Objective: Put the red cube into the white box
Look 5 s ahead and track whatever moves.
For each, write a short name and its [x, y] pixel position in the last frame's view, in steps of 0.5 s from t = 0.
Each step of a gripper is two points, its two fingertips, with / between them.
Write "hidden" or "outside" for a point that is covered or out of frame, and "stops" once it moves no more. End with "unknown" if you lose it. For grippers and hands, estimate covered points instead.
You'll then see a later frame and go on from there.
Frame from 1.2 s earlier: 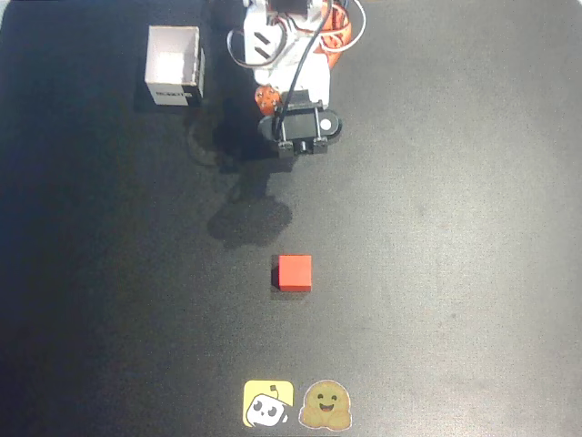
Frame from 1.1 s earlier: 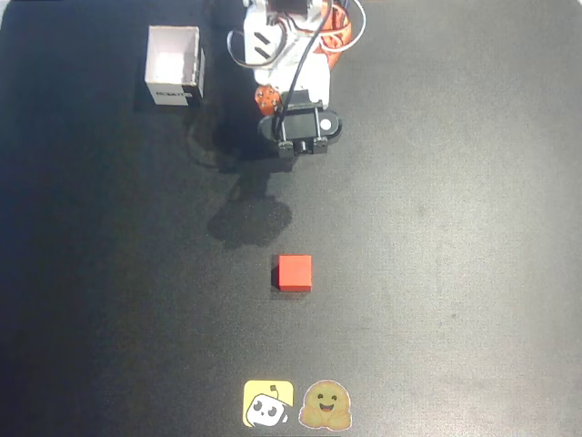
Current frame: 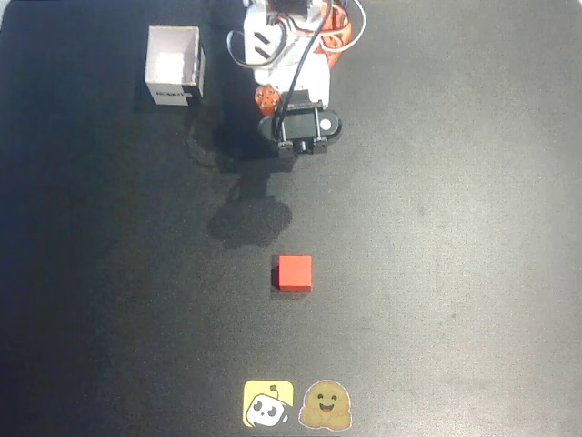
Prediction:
red cube: [295, 273] [295, 273] hidden hidden [295, 273] [274, 250] [254, 226] [223, 178] [164, 54] [158, 39] [168, 66]
gripper: [286, 161]/[286, 160] [286, 161]/[286, 160] [289, 197]/[289, 196] [298, 277]/[298, 245] [305, 298]/[307, 263] [306, 297]/[310, 268] [302, 292]/[306, 274] [200, 181]/[217, 170] [142, 52]/[161, 48] [139, 44]/[160, 38] [148, 46]/[186, 33]

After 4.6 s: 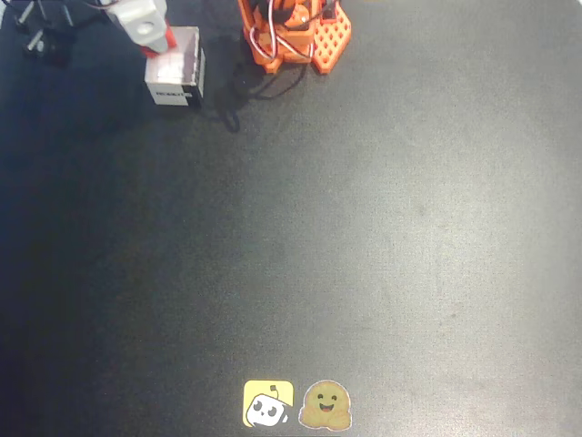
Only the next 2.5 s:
red cube: [159, 40] [170, 73] hidden hidden hidden [170, 73]
gripper: [140, 45]/[166, 37] [147, 46]/[174, 36] [165, 167]/[165, 166] [277, 199]/[277, 199] [288, 184]/[288, 184] [290, 161]/[290, 161]

